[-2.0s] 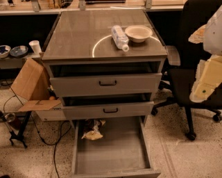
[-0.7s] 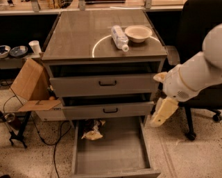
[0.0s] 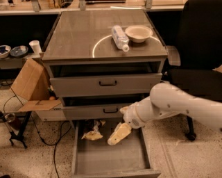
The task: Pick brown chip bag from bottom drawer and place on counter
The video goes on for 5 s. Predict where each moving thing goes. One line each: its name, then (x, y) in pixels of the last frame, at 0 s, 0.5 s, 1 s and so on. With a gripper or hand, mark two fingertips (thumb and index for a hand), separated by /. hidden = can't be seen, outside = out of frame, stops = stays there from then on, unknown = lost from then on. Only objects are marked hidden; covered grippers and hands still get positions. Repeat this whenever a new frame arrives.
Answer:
robot gripper with yellow fingers: (110, 144)/(120, 110) (108, 141)/(121, 109) (107, 140)/(120, 109) (96, 137)/(111, 112) (86, 134)/(102, 115) (76, 132)/(93, 117) (68, 129)/(87, 118) (67, 128)/(87, 118) (66, 128)/(87, 119) (70, 126)/(91, 119) (74, 126)/(94, 119)

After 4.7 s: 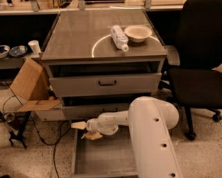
brown chip bag: (93, 128) (93, 128) (93, 128) (90, 129) (89, 128) (93, 128) (97, 129) (100, 131) (102, 132) hidden hidden
robot gripper with yellow fingers: (71, 126)/(92, 119) (75, 126)/(95, 120) (78, 126)/(97, 121) (79, 127)/(99, 122) (83, 127)/(98, 124) (89, 126)/(97, 125) (94, 127)/(99, 127) (97, 129)/(103, 129) (99, 130)/(105, 130) (102, 134)/(108, 135) (102, 138)/(109, 139)

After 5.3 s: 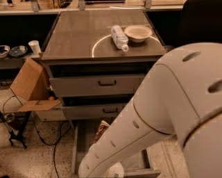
brown chip bag: (106, 140) (110, 139) (117, 137) (141, 132) (161, 129) (176, 127) (180, 123) (181, 103) (182, 66) (191, 46) hidden
robot gripper with yellow fingers: (101, 140)/(109, 141) (105, 139)/(113, 141) (112, 138)/(120, 139) (133, 132)/(144, 136) (157, 128)/(169, 135) (175, 124)/(188, 134) (181, 120)/(195, 132) (182, 96)/(197, 108) (182, 55)/(199, 69) (190, 30)/(208, 43) outside

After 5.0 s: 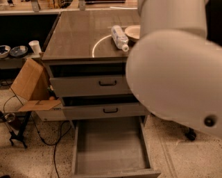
brown chip bag: hidden hidden hidden hidden hidden hidden (36, 7) (49, 9) (54, 12) (57, 13) (52, 10)
robot gripper with yellow fingers: outside outside outside outside outside outside outside (38, 1)/(49, 2) (43, 3)/(54, 5) (44, 4)/(58, 5) (34, 1)/(57, 2)
human hand: outside outside outside outside outside outside outside (0, 137)/(6, 140) (0, 130)/(9, 134) (0, 125)/(9, 130) (0, 126)/(3, 130)

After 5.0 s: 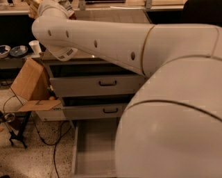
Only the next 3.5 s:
brown chip bag: (52, 10) (56, 14) (80, 38) (79, 39) (79, 40) (81, 39) (85, 40) (85, 40)
robot gripper with yellow fingers: (34, 1)/(57, 2) (26, 0)/(55, 0) (23, 0)/(52, 0) outside outside outside (31, 0)/(57, 2) (29, 0)/(57, 1)

